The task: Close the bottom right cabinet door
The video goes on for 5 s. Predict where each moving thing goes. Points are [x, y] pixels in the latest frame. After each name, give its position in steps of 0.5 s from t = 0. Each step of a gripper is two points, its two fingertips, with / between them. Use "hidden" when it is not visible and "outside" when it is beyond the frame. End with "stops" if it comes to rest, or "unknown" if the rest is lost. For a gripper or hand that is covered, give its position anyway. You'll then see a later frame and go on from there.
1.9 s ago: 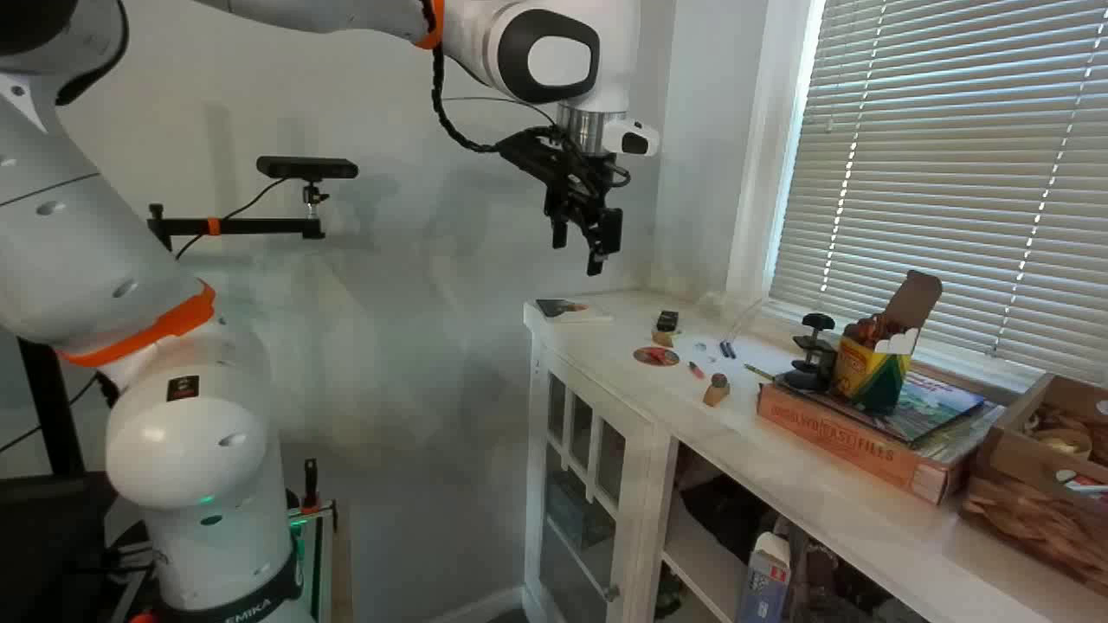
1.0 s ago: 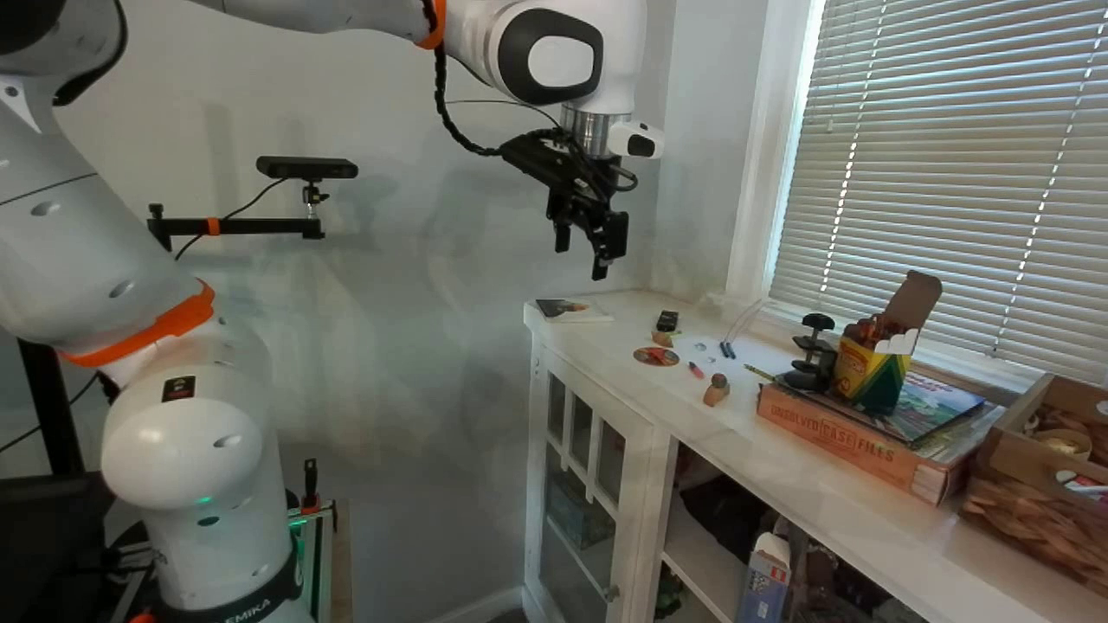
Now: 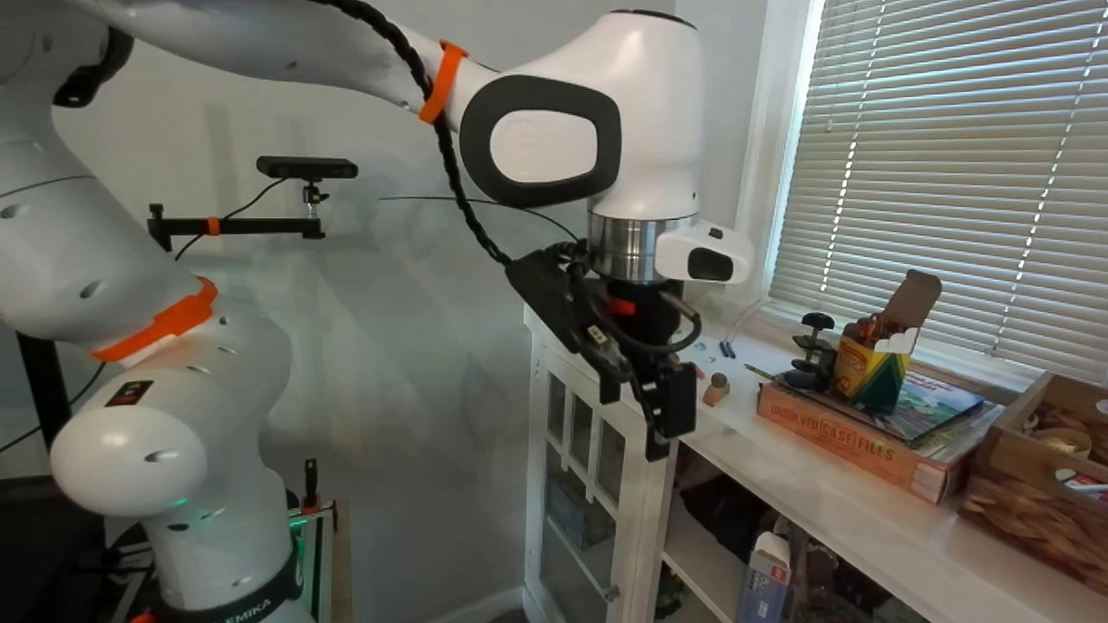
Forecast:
gripper: [657, 459]/[611, 408] [697, 530]/[640, 467] [698, 529]/[641, 466] outside/[624, 539] outside outside outside outside outside outside outside

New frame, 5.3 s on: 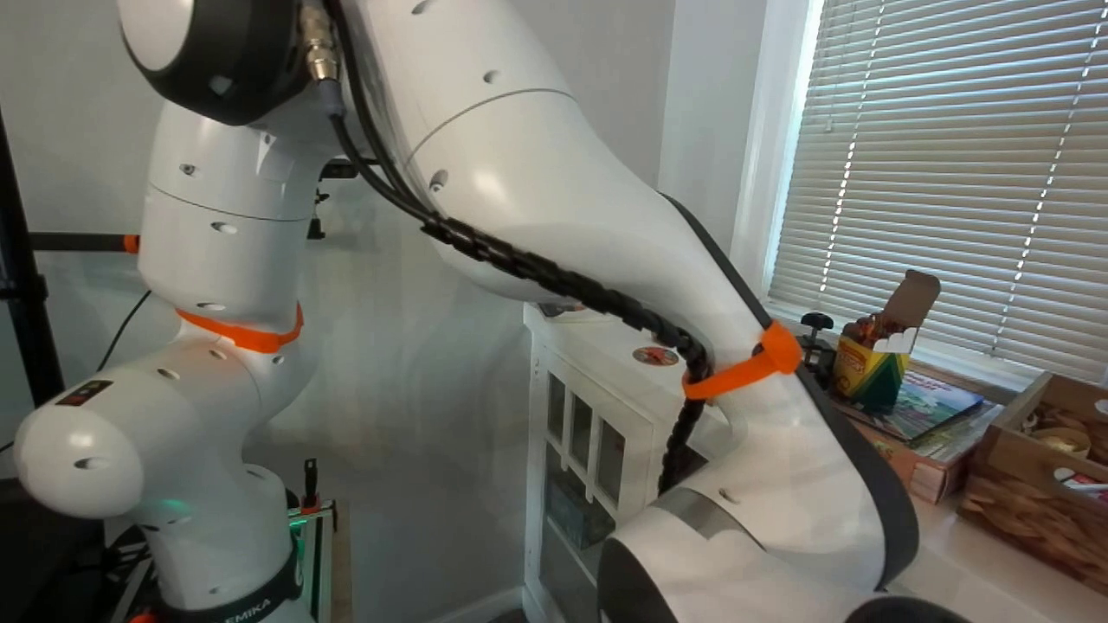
white glass-paned cabinet door: hidden hidden hidden hidden hidden hidden hidden hidden [587, 610] [644, 592] [693, 576]
gripper: outside outside outside/[684, 586] outside outside outside outside outside outside outside/[658, 580] [732, 592]/[679, 542]

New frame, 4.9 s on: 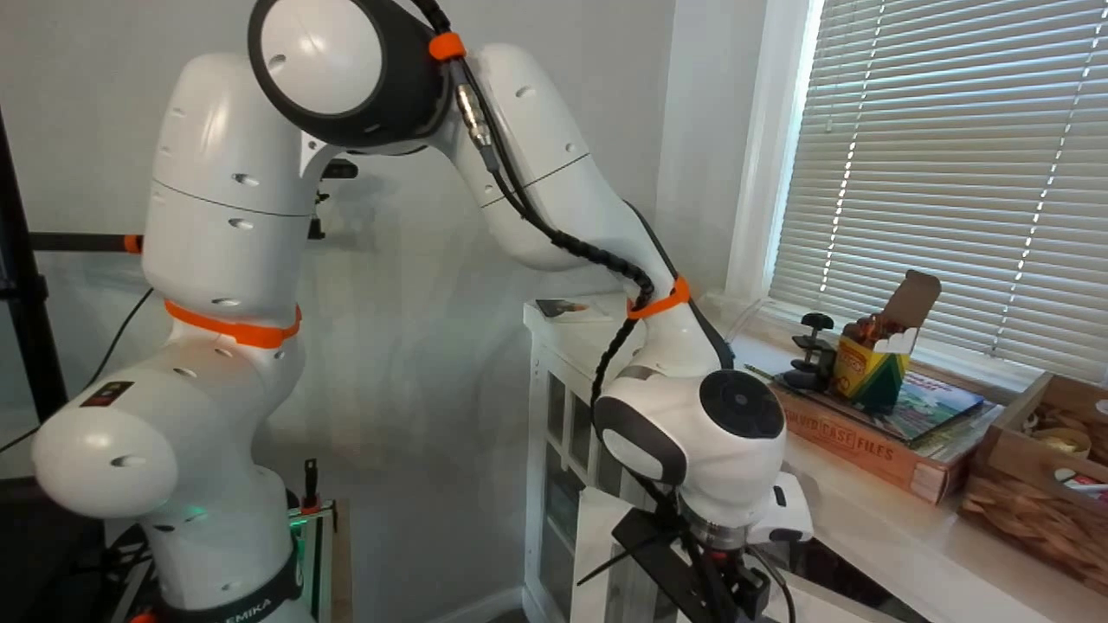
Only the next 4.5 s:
white glass-paned cabinet door: [686, 578] [712, 570] [731, 563] stops
gripper: [726, 605]/[673, 552] [745, 565]/[696, 520] [768, 566]/[725, 518] [792, 563]/[750, 515] [760, 598]/[723, 545] outside outside [717, 588]/[679, 523] [725, 371]/[678, 342] [727, 389]/[680, 357]

